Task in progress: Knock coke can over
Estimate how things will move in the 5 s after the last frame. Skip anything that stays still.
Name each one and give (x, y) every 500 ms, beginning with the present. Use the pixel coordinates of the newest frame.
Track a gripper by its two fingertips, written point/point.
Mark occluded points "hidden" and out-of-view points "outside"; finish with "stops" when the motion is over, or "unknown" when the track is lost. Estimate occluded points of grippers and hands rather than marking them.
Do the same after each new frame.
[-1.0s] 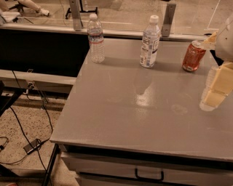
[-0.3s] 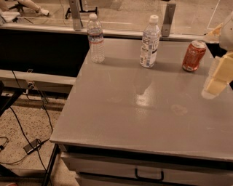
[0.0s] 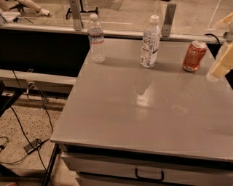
red coke can: (194, 56) (194, 56) (194, 56) (194, 56) (194, 56) (194, 56) (194, 54) (194, 53) (194, 46) (196, 47) (201, 52)
robot gripper: (210, 78)/(215, 27) (207, 61)/(220, 16) (199, 54)/(220, 17) (194, 57)/(217, 29) (191, 61)/(212, 37) (188, 62)/(208, 42) (187, 59)/(202, 44) (186, 56)/(197, 46) (185, 49)/(193, 40) (188, 53)/(193, 42) (194, 61)/(196, 48)

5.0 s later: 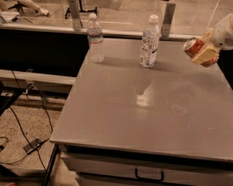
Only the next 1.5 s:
red coke can: (201, 52) (203, 64) (206, 72) (209, 76)
robot gripper: (194, 61)/(196, 48) (198, 74)/(199, 60) (203, 83)/(202, 69) (207, 88)/(204, 73)

